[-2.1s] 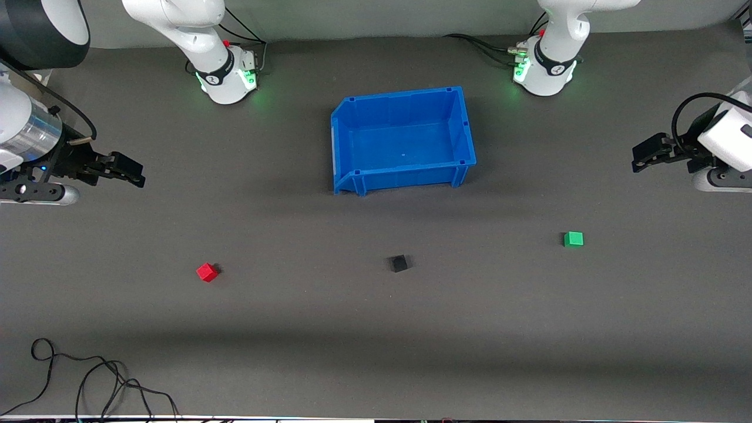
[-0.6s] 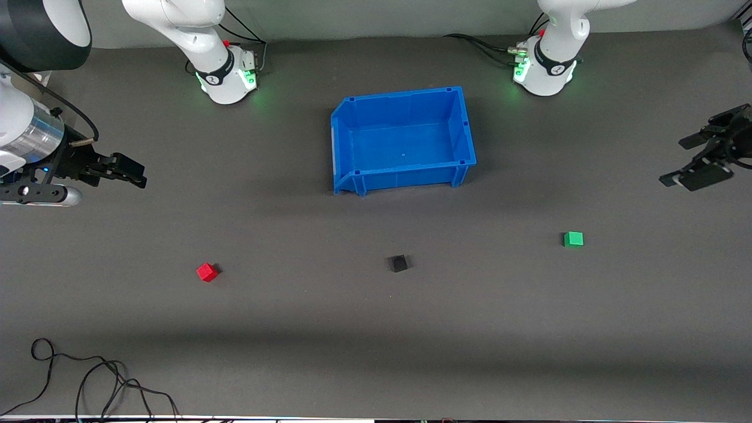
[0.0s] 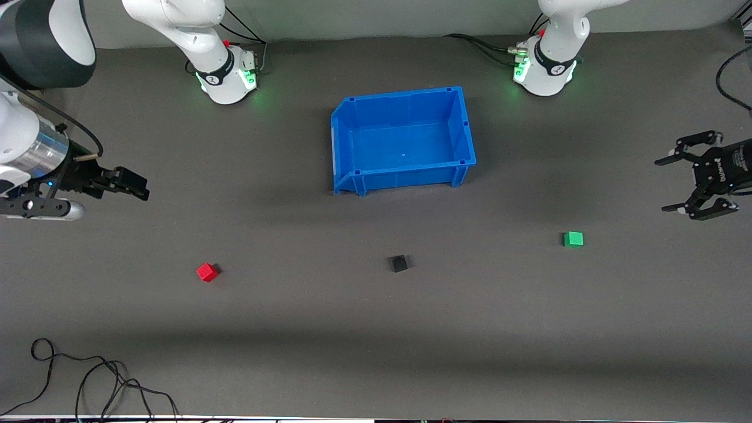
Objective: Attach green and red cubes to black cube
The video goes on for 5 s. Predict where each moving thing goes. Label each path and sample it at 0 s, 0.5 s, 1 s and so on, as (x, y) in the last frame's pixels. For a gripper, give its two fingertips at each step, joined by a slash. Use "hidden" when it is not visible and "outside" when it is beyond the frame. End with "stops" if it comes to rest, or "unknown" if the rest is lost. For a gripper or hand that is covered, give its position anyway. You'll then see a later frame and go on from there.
green cube: (573, 239) (573, 239) (573, 239) (573, 239) (573, 239) (573, 244) (573, 250) (509, 261) (442, 267) (419, 263) (407, 256)
robot's left gripper: (664, 208)/(657, 166) (625, 224)/(619, 187) (605, 242)/(600, 209) (589, 247)/(585, 217) (582, 250)/(577, 221) (574, 246)/(572, 229) (576, 258)/(573, 245) (508, 271)/(506, 257) (440, 276)/(437, 263) (415, 269)/(411, 257) (408, 264)/(405, 251)
robot's right gripper: (104, 195)/(145, 197) (114, 223)/(150, 227) (145, 246)/(179, 248) (156, 263)/(187, 256) (179, 279)/(208, 263) (189, 288)/(217, 270) (195, 286)/(220, 270) (201, 283)/(217, 273) (202, 283)/(215, 274) (198, 283)/(210, 276) (205, 281)/(217, 278)

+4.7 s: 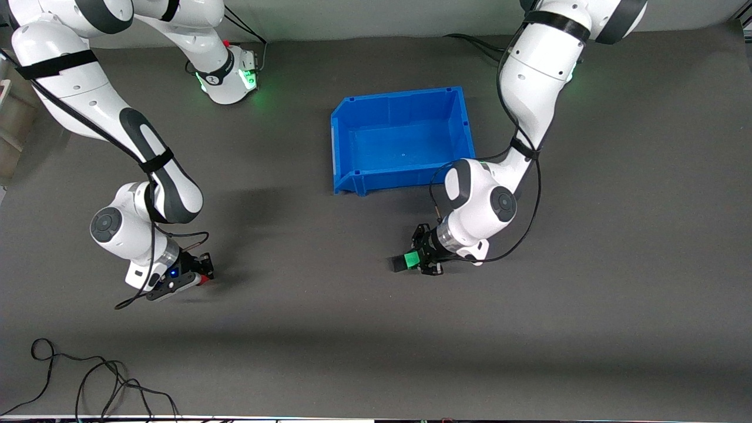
red cube: (204, 275) (235, 271) (285, 262) (325, 254) (346, 254) (369, 248) (364, 257) (366, 258) (369, 254) stops
green cube: (411, 260) (404, 253) (397, 252) stops
black cube: (399, 263) (391, 256) (384, 255) stops
robot's left gripper: (412, 267)/(408, 254) (403, 260)/(401, 248) (397, 259)/(395, 247) (394, 264)/(391, 246) (423, 280)/(421, 248) (499, 279)/(504, 245) (569, 261)/(584, 229) (621, 237)/(646, 212) (650, 226)/(691, 216) (653, 204)/(700, 201) (629, 193)/(678, 193)
robot's right gripper: (198, 282)/(210, 277) (229, 277)/(241, 277) (279, 263)/(287, 271) (324, 252)/(323, 265) (344, 249)/(341, 262) (365, 243)/(364, 255) (358, 253)/(357, 265) (362, 255)/(361, 267) (365, 249)/(364, 263) (368, 246)/(368, 277) (293, 219)/(308, 254)

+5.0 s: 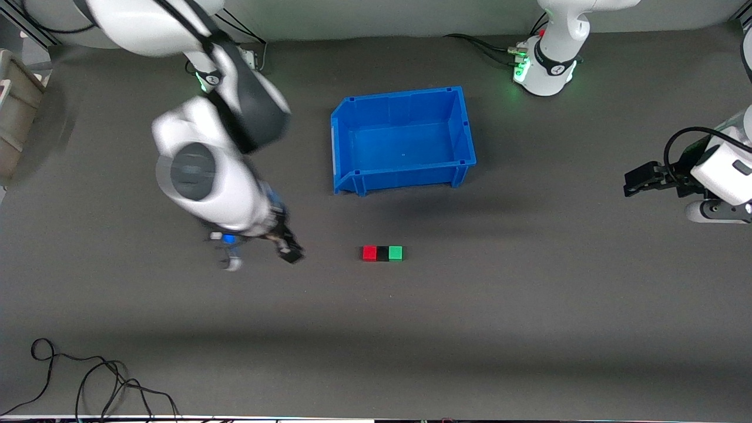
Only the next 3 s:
robot's left gripper: (628, 192)/(677, 193) (626, 188)/(676, 190) (636, 182)/(687, 184) stops
robot's right gripper: (282, 216)/(299, 251) (130, 195)/(164, 215) (62, 205)/(104, 210) (80, 207)/(121, 208) (83, 196)/(123, 196) stops

